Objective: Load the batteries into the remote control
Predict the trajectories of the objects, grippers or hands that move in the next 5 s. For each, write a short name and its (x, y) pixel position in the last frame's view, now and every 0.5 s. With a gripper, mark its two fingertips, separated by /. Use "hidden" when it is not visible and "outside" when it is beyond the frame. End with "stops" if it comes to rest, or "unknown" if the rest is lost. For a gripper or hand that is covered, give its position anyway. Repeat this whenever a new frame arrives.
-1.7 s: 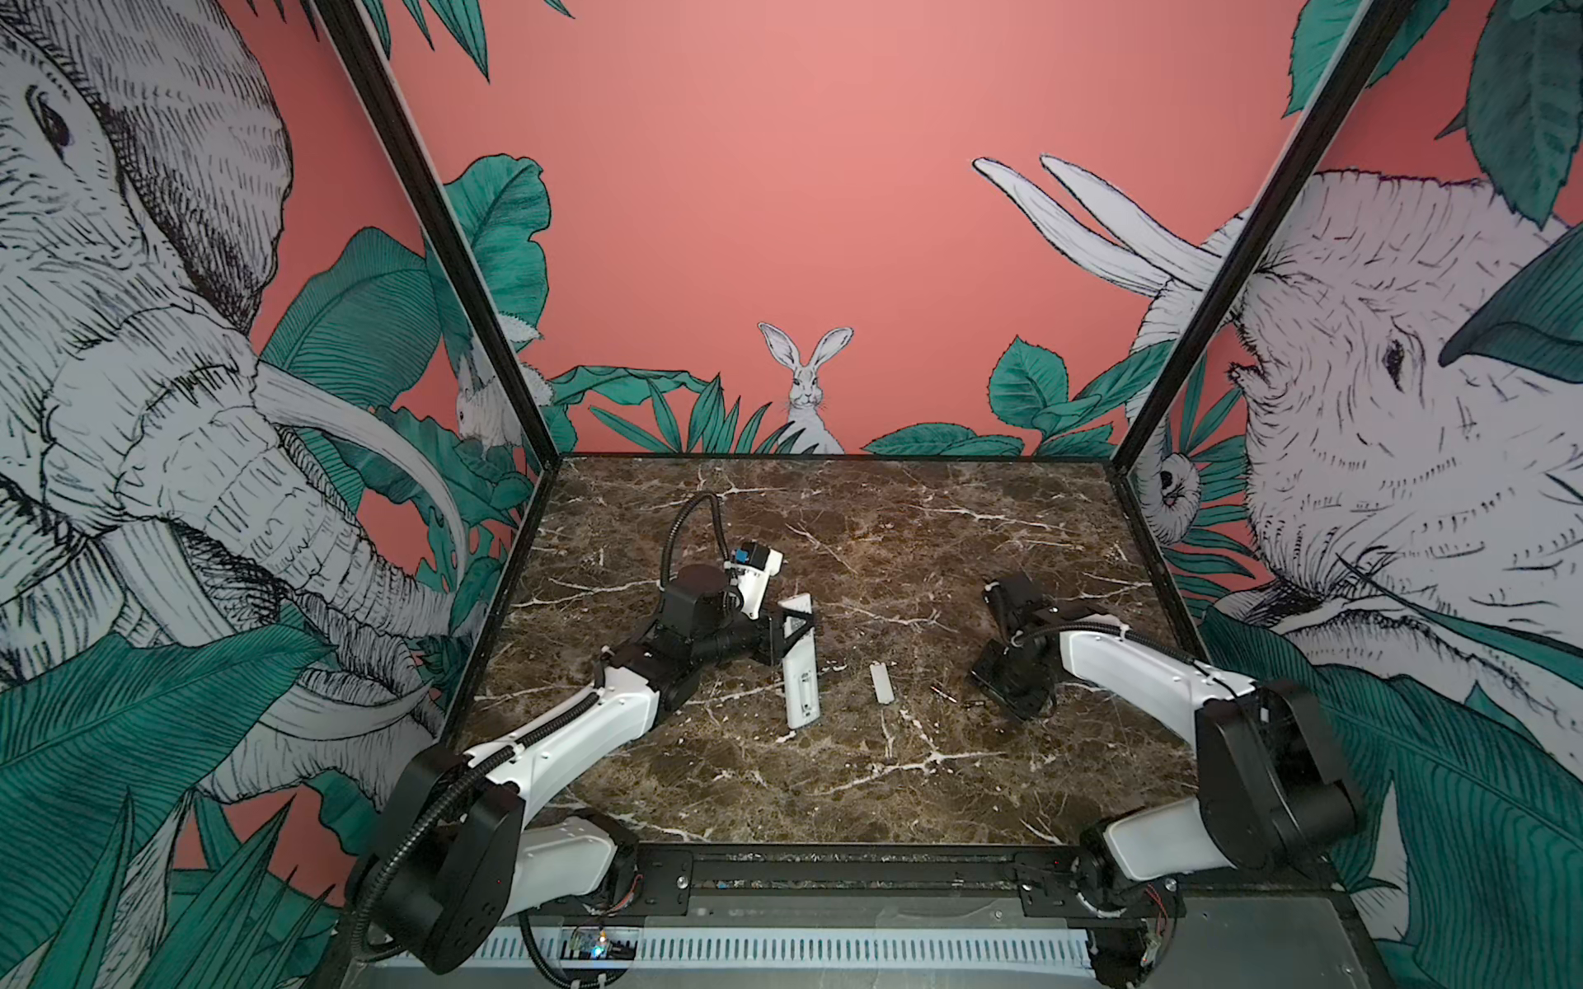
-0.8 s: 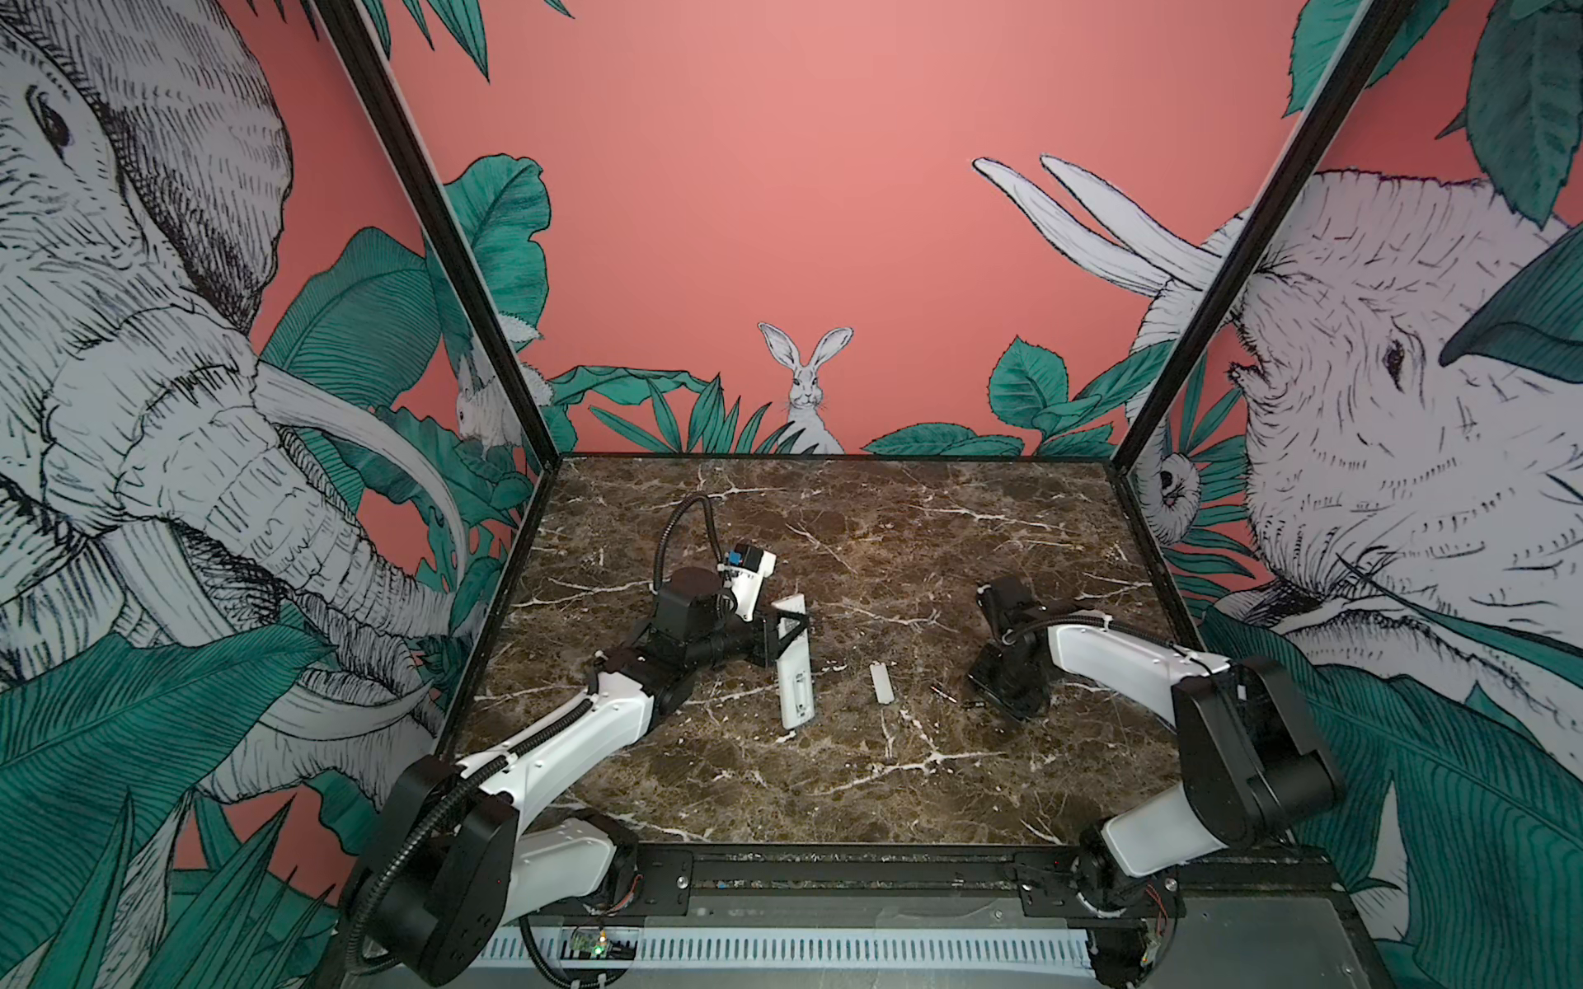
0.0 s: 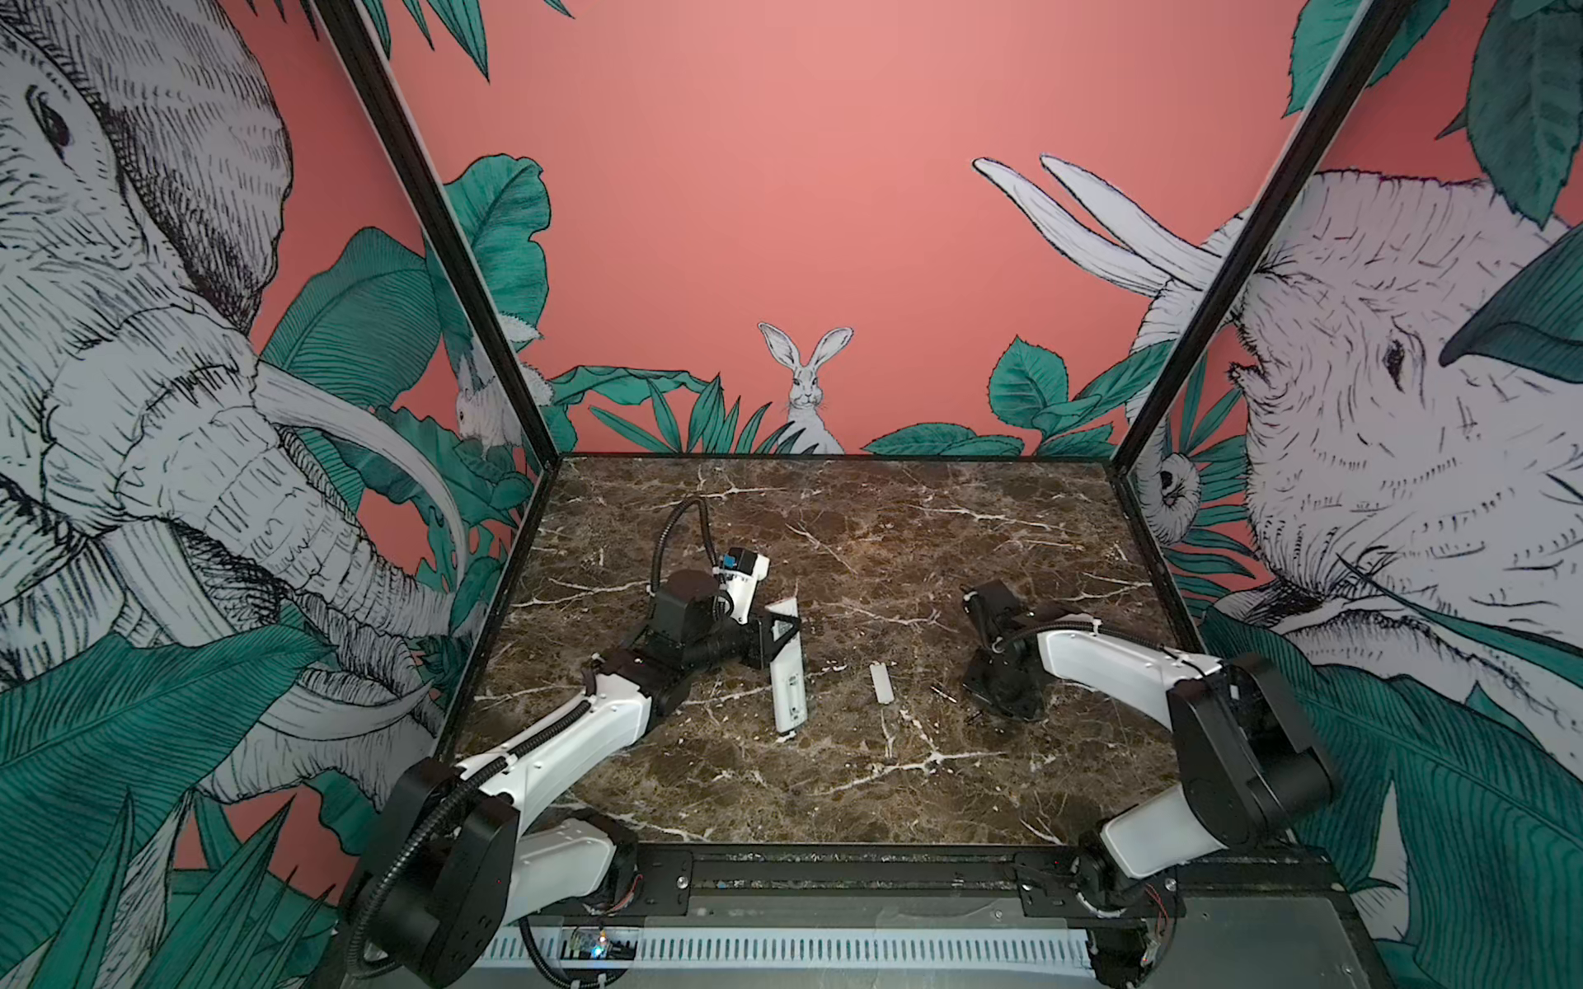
white remote control: (787, 665) (791, 668) (797, 669) (801, 669) (801, 670) (801, 671) (801, 673) (802, 673) (807, 667) (813, 654) (816, 645)
robot's left gripper: (792, 621)/(799, 623) (793, 623)/(800, 625) (802, 625)/(809, 626) (807, 626)/(813, 627) (808, 628)/(814, 629) (807, 630)/(814, 631) (807, 630)/(814, 631) (808, 630)/(814, 631) (811, 622)/(817, 623) (813, 615)/(820, 615) (816, 602)/(822, 601)
robot's right gripper: (979, 705)/(987, 710) (976, 704)/(982, 706) (965, 709)/(971, 710) (959, 711)/(971, 712) (956, 712)/(972, 714) (952, 717)/(964, 719) (953, 717)/(960, 718) (954, 715)/(958, 715) (952, 731)/(955, 731) (925, 688)/(927, 687) (894, 641)/(896, 641)

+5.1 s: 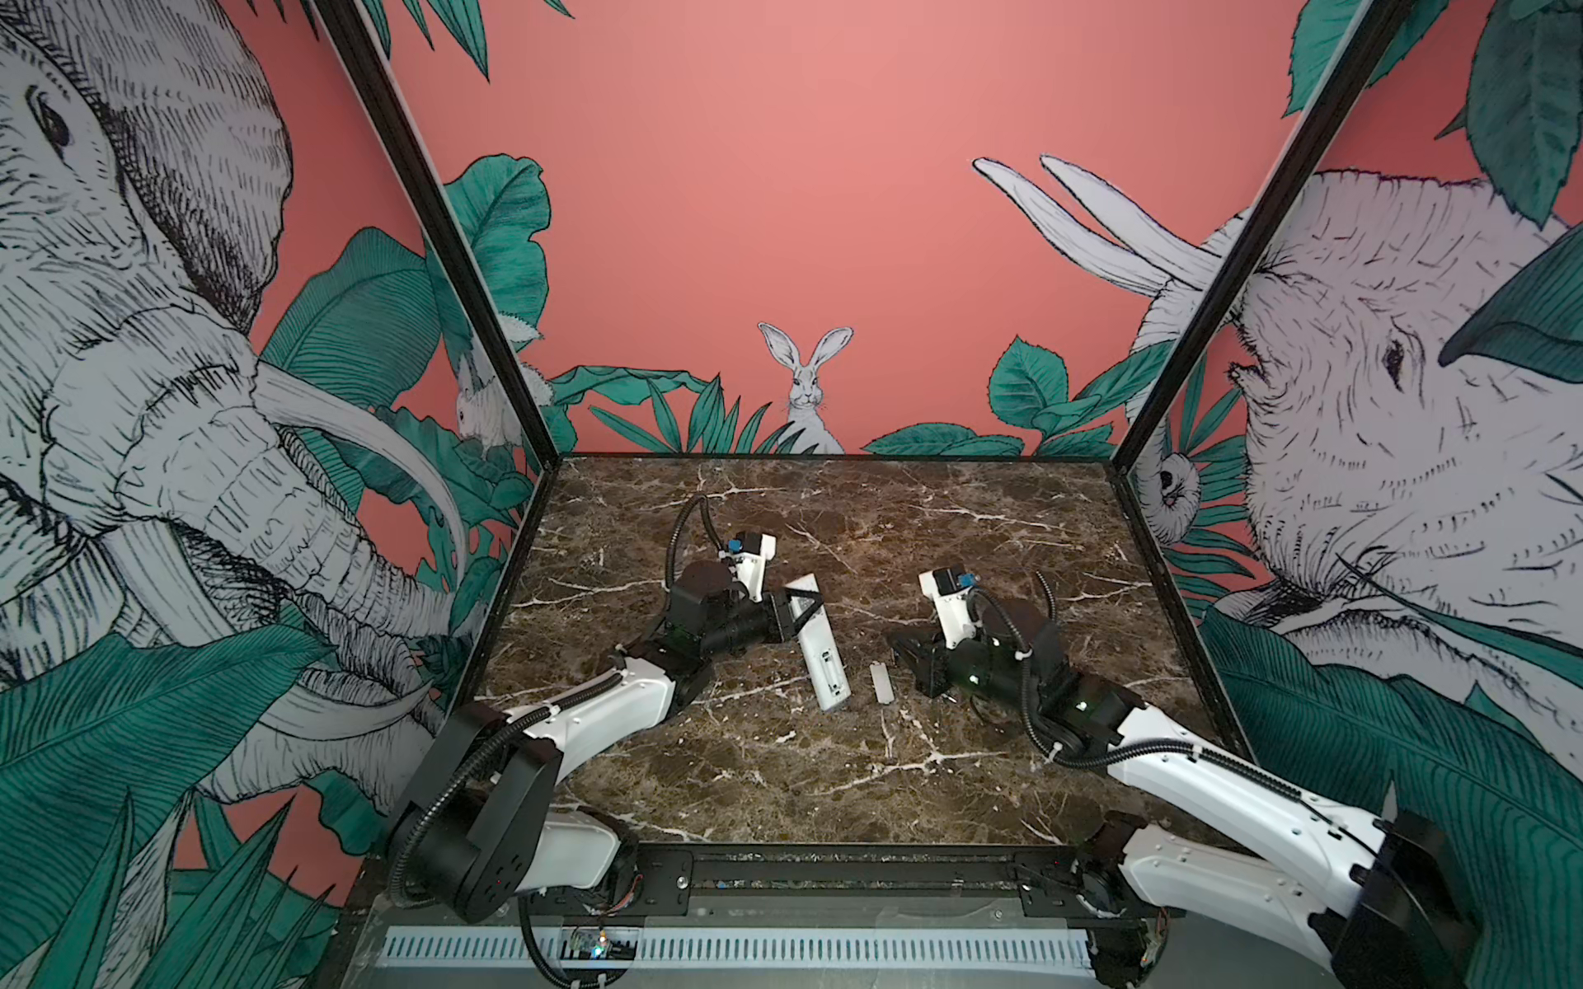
small dark battery: (893, 643) (871, 628) (858, 634) (846, 639) stops
robot's right gripper: (887, 637)/(890, 636) (865, 624)/(867, 623) (855, 627)/(856, 625) (843, 639)/(845, 637) stops

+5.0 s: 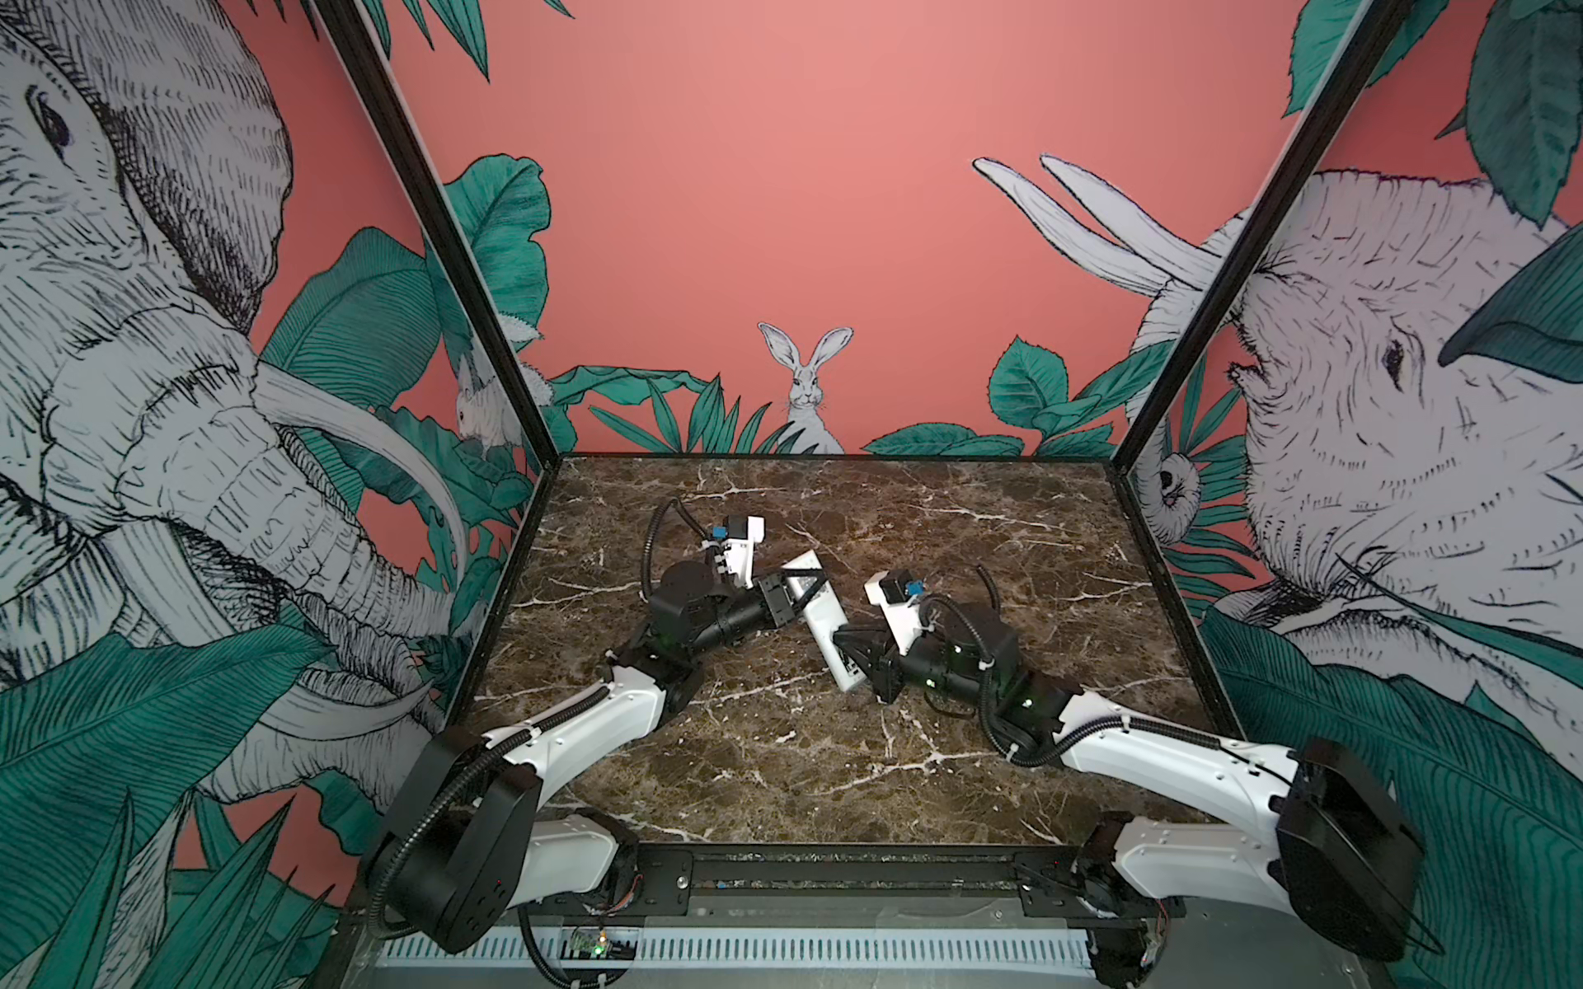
white remote control: (824, 621) (824, 621) (822, 619) (821, 618) (821, 622) (825, 626) (827, 634) (829, 642) stops
small dark battery: (836, 638) (836, 640) (834, 645) (834, 649) (836, 654) (839, 659) (841, 667) (840, 677) (839, 685) stops
robot's right gripper: (834, 640)/(837, 636) (833, 643)/(838, 638) (832, 648)/(840, 639) (830, 652)/(845, 636) (834, 652)/(852, 634) (840, 658)/(858, 636) (865, 664)/(876, 635) (862, 681)/(866, 642) (849, 679)/(849, 657) (844, 681)/(843, 665) (840, 684)/(840, 670)

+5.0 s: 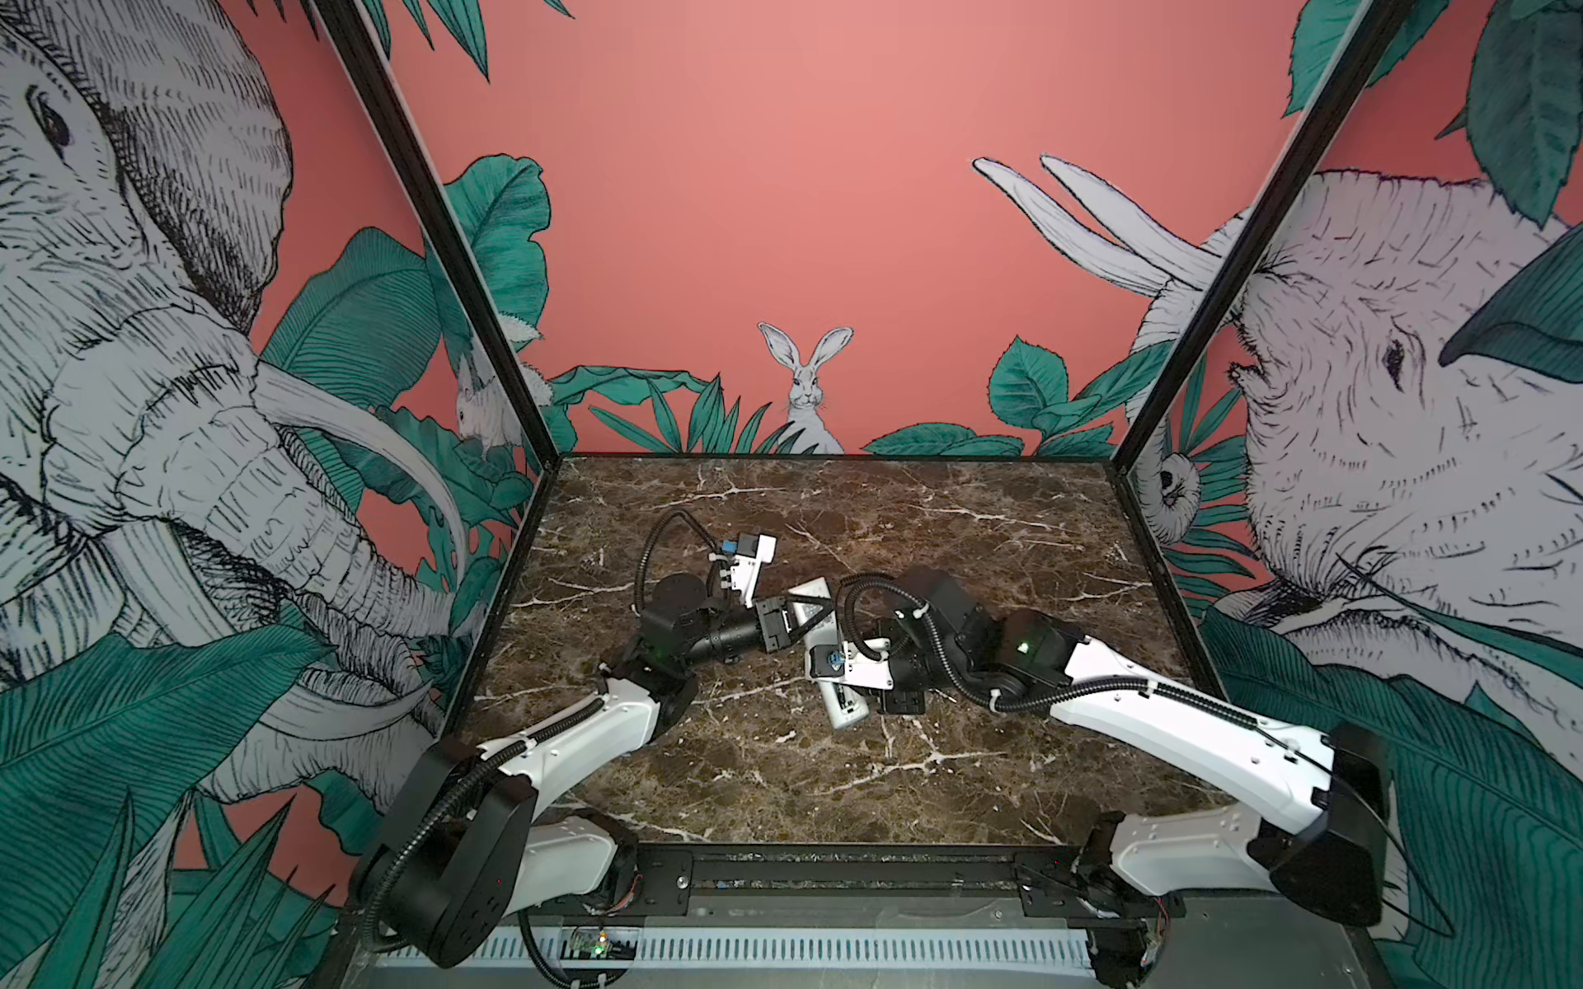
robot's right gripper: (840, 684)/(840, 670) (837, 685)/(836, 675) (835, 685)/(834, 679) (833, 685)/(833, 681) (830, 684)/(830, 684) (828, 683)/(828, 682) (827, 684)/(827, 680) (835, 688)/(836, 672) (860, 677)/(871, 642) (893, 656)/(914, 629) (922, 659)/(948, 640)

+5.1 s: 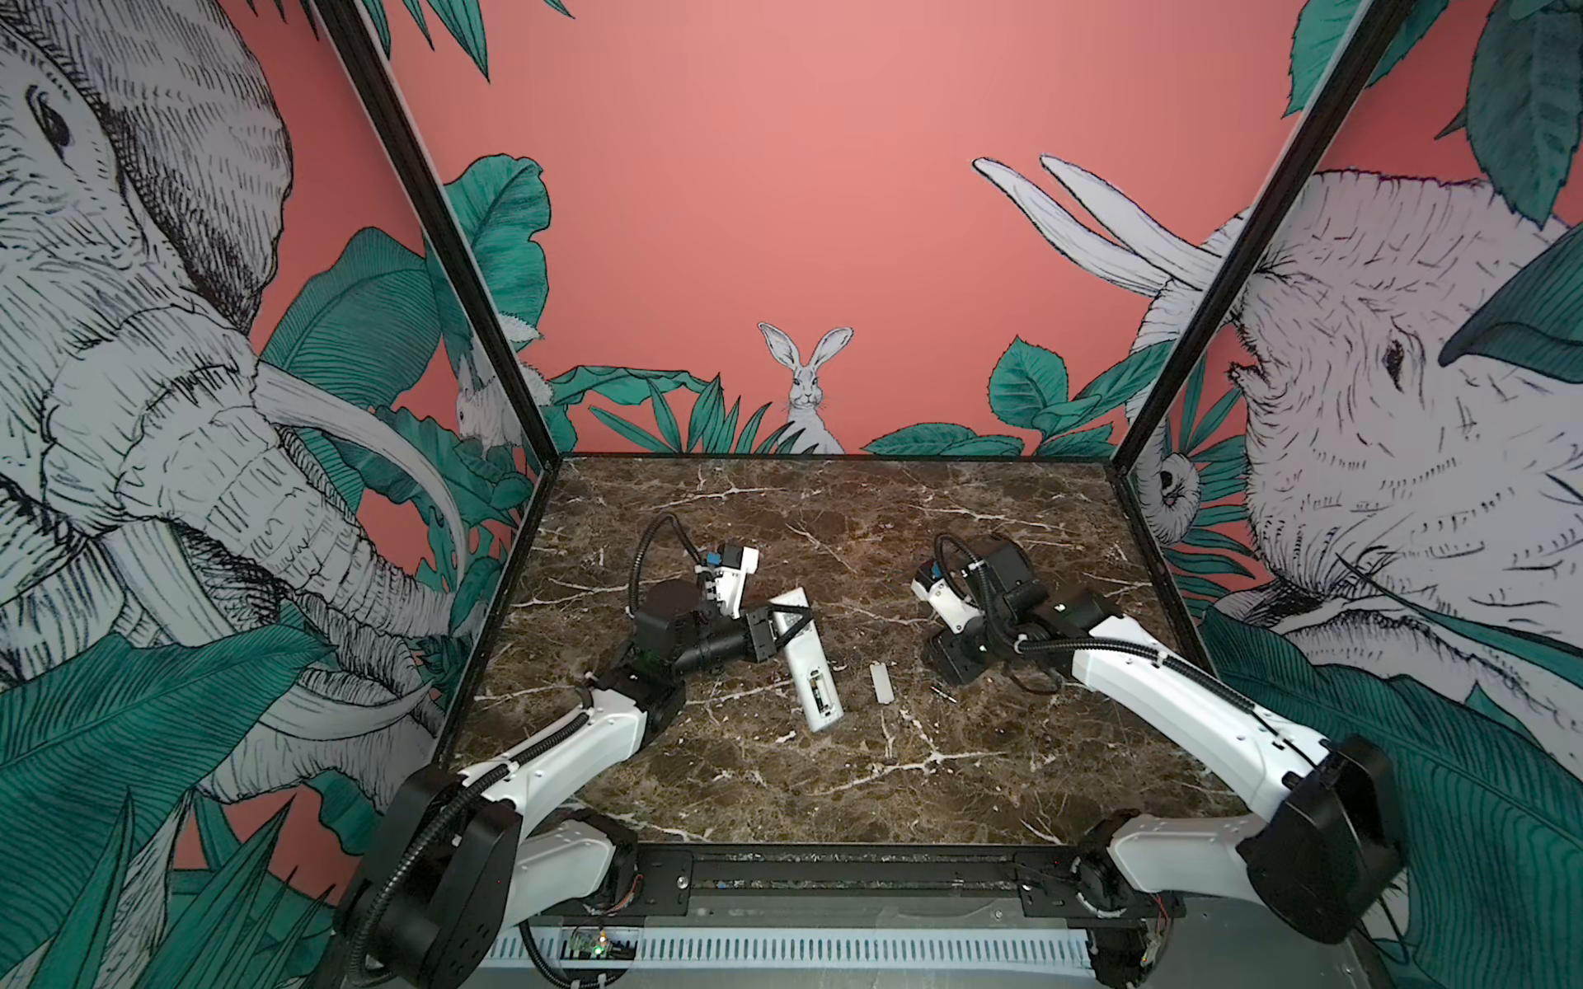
small dark battery: (950, 697) (950, 697) (950, 697) (950, 697) (950, 697) (950, 697) (950, 697) (948, 697) (936, 693) (884, 678) (848, 668)
robot's right gripper: (923, 660)/(950, 642) (931, 679)/(959, 666) (933, 691)/(957, 680) (939, 697)/(959, 687) (943, 704)/(958, 696) (945, 704)/(955, 699) (947, 703)/(953, 700) (943, 699)/(946, 698) (931, 691)/(933, 690) (878, 679)/(880, 677) (840, 676)/(842, 674)

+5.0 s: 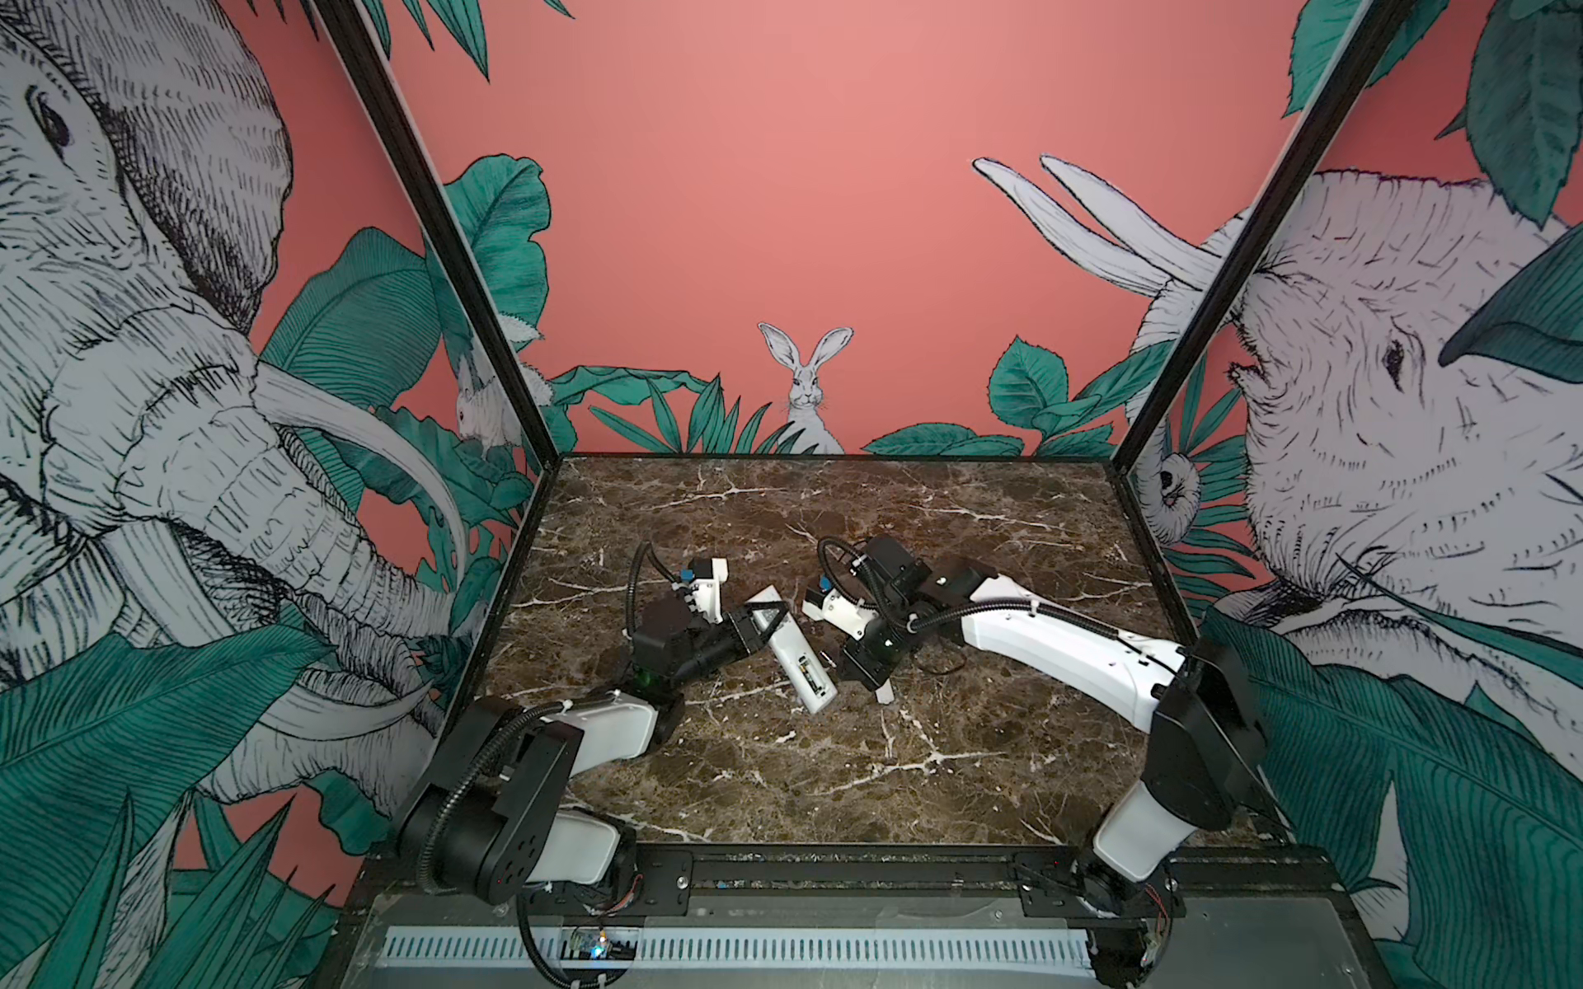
robot's right gripper: (839, 675)/(840, 673) (835, 685)/(836, 683) (833, 688)/(835, 686) (832, 691)/(833, 689) (829, 689)/(831, 687) (827, 687)/(829, 684) (824, 687)/(828, 682) (822, 686)/(829, 678) (819, 683)/(830, 672) (835, 680)/(842, 667) (846, 714)/(849, 694)

